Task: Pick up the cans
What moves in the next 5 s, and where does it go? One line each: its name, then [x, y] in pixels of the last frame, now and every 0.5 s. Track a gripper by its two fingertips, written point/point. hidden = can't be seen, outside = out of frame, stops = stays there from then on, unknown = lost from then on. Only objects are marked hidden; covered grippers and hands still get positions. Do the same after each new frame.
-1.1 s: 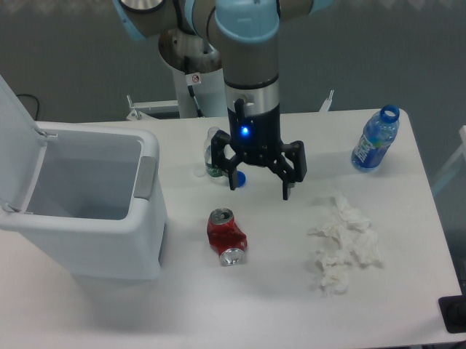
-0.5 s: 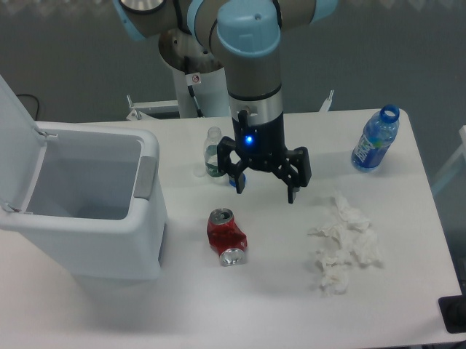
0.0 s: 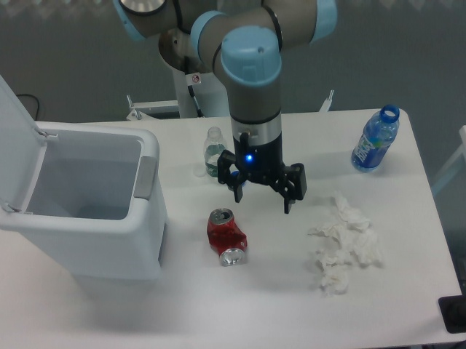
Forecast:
gripper: [283, 211]/[240, 200] [270, 225]/[227, 215] [258, 239]/[217, 230] [255, 235]/[216, 227] [250, 226]/[213, 218] [244, 223]/[206, 218] [242, 218]/[206, 213] [243, 220]/[206, 216] [242, 222]/[207, 217] stops

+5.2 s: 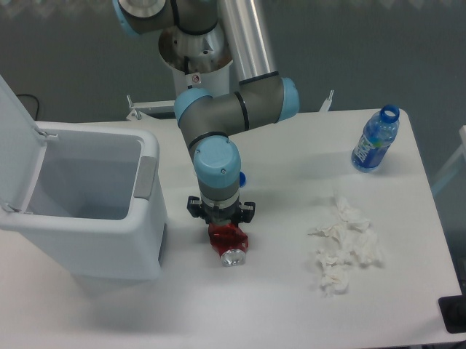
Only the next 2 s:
crushed red soda can: [229, 238] [239, 245] [249, 253] [268, 253] [295, 247]
gripper: [238, 223]/[211, 219] [236, 223]/[214, 220] [244, 233]/[219, 230] [286, 238]/[258, 232] [305, 232]/[276, 222]

